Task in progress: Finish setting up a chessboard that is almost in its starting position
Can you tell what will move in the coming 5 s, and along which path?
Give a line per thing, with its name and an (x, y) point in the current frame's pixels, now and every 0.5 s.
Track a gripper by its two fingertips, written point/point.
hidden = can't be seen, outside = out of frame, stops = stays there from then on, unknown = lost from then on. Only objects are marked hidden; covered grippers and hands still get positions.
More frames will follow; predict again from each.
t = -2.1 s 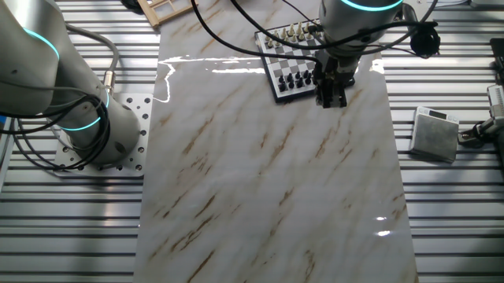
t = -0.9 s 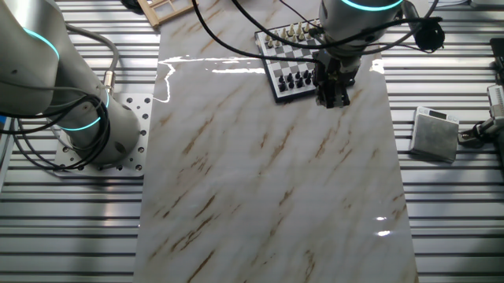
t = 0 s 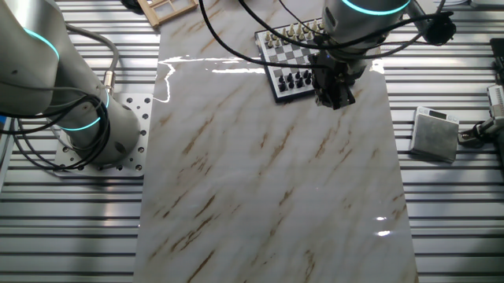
gripper: (320, 102)/(320, 102) (320, 102)/(320, 102) (326, 98)/(326, 98) (349, 96)/(349, 96) (359, 97)/(359, 97) (358, 93)/(358, 93) (357, 92)/(357, 92) (357, 92)/(357, 92) (356, 89)/(359, 95) (349, 91)/(352, 98) (346, 93)/(349, 100)

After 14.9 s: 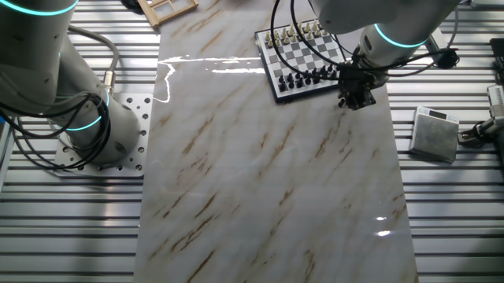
black chess piece: (341, 103) (341, 103) (341, 103) (341, 103) (342, 102) (348, 96) (353, 92) (359, 87) (359, 83) (358, 79) (355, 75)
gripper: (342, 99)/(345, 106) (342, 99)/(345, 106) (342, 99)/(345, 106) (343, 100)/(345, 105) (343, 100)/(344, 102) (351, 93)/(352, 96) (362, 83)/(363, 86) (361, 84)/(362, 86) (360, 82)/(362, 84) (361, 75)/(362, 77) (355, 74)/(357, 76)

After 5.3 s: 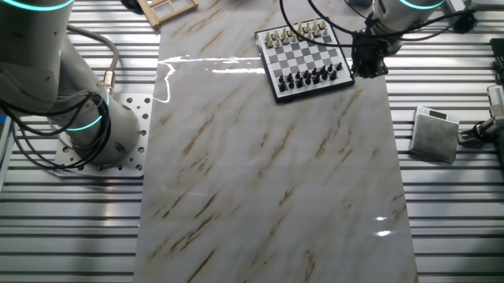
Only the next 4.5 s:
gripper: (354, 73)/(355, 75) (350, 71)/(351, 73) (348, 70)/(349, 73) (347, 70)/(348, 72) stops

